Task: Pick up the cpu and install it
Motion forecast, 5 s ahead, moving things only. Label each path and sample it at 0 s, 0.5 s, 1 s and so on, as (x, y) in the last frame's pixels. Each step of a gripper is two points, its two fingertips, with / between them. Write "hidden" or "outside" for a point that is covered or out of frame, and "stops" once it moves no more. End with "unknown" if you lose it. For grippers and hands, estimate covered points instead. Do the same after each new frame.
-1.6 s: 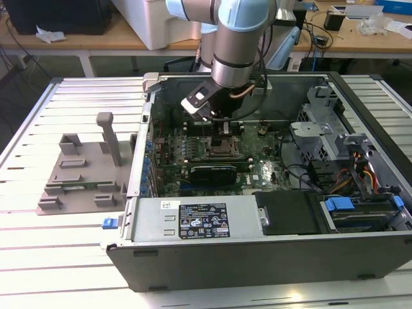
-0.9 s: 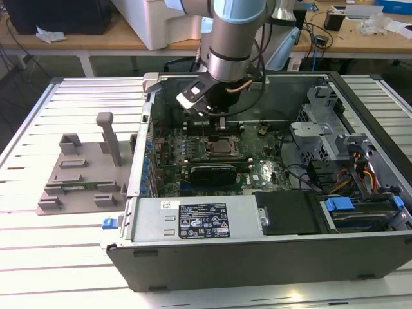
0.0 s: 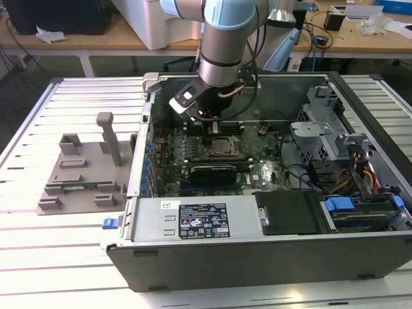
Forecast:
gripper: (206, 143)/(206, 142) (206, 143)/(206, 143) (208, 143)/(208, 143) (211, 143)/(211, 142) (217, 142)/(217, 142) (217, 138)/(217, 137) (224, 137)/(223, 137) (227, 134)/(227, 133) (228, 122)/(228, 122) stops

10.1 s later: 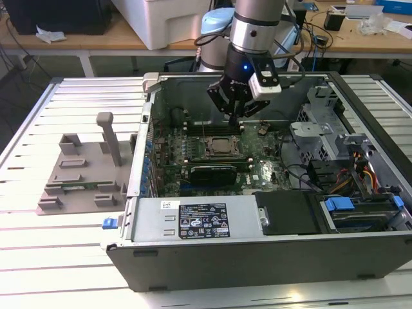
metal socket locking lever: (203, 130) (203, 130) (203, 130) (203, 130) (203, 130) (203, 130) (203, 130) (207, 130) (211, 131) (214, 131) (218, 131)
gripper: (231, 128)/(231, 128) (232, 128)/(231, 128) (231, 124)/(231, 124) (231, 124)/(231, 124) (226, 124)/(226, 124) (214, 124)/(213, 124) (202, 123)/(202, 123) (195, 119)/(195, 119) (196, 116)/(196, 116) (205, 116)/(204, 116) (208, 116)/(207, 116)

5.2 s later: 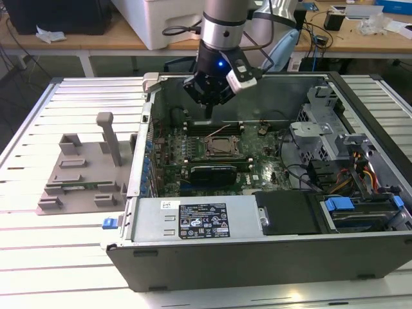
gripper: (208, 115)/(207, 115) (207, 117)/(207, 117) (207, 120)/(207, 120) (207, 123)/(207, 123) (209, 126)/(208, 126) (210, 128)/(210, 128) (212, 129)/(212, 129) (215, 130)/(215, 130) (217, 132)/(217, 132) (220, 133)/(220, 133) (222, 133)/(222, 133)

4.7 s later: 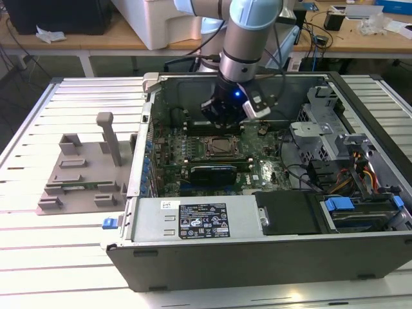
gripper: (221, 133)/(221, 133) (222, 133)/(222, 133) (223, 134)/(223, 134) (223, 133)/(223, 133) (224, 131)/(223, 131) (225, 140)/(225, 140) (225, 140)/(225, 140) (226, 130)/(226, 130) (228, 117)/(227, 117) stops

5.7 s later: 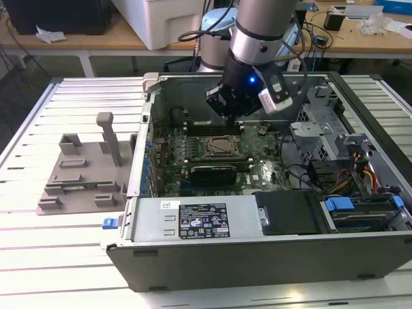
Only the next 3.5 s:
gripper: (229, 124)/(228, 124) (225, 141)/(224, 141) (212, 152)/(211, 152) (209, 156)/(208, 156) (206, 157)/(206, 157) stops

